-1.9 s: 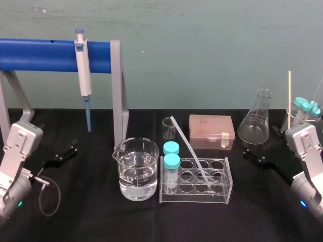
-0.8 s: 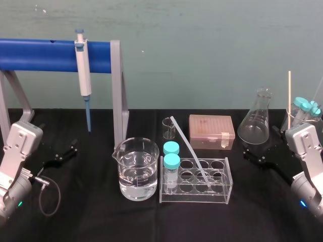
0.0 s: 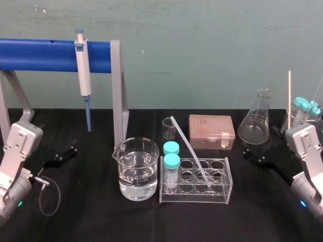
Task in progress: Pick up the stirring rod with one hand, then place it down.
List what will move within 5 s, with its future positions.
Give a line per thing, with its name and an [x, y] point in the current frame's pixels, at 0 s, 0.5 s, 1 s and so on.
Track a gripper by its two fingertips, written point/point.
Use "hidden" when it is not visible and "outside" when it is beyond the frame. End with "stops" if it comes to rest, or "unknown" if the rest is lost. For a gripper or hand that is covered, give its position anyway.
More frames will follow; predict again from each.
white plastic stirring rod: [192, 151] [192, 151] [192, 151] [192, 151] [192, 151] [192, 151] [192, 151] [192, 151] [193, 149] [194, 146] [196, 140]
robot's right gripper: [243, 143]/[271, 129] [240, 135]/[266, 124] [214, 121]/[235, 108] [185, 129]/[204, 113] [171, 132]/[189, 116] [167, 135]/[184, 119] [167, 135]/[185, 120] [169, 133]/[183, 121] [174, 129]/[180, 124] [177, 128]/[179, 126] [179, 117]/[180, 116]

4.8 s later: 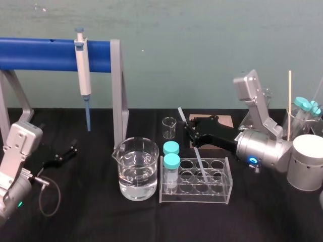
white plastic stirring rod: [194, 145] [199, 134] [208, 120] [217, 105] [227, 89] [228, 87] [227, 89] stops
robot's right gripper: [178, 123]/[179, 121] [186, 112]/[188, 110] [204, 79]/[206, 78] [223, 58]/[225, 57] [221, 60]/[223, 58] [220, 62]/[222, 60] [219, 63]/[221, 62] stops

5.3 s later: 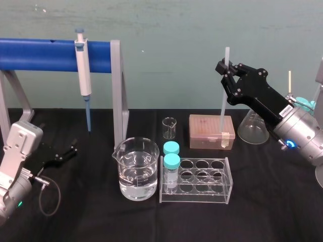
white plastic stirring rod: [225, 90] [216, 104] [212, 122] [208, 125] [206, 130] [204, 135] [203, 139] [202, 144] [200, 148] [198, 149] [196, 150]
robot's right gripper: [217, 64]/[219, 62] [206, 79]/[208, 78] [202, 99]/[204, 98] [199, 100]/[201, 99] [197, 107]/[199, 105] [196, 111]/[198, 110] [191, 118]/[193, 116] [191, 124]/[193, 123] [194, 124]/[195, 123] [194, 125]/[196, 123] [188, 126]/[198, 119]

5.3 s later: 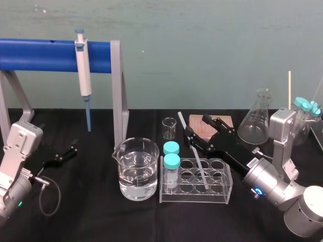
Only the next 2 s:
robot's right gripper: [185, 127]/[200, 117] [186, 126]/[209, 112] [233, 129]/[262, 124] stops

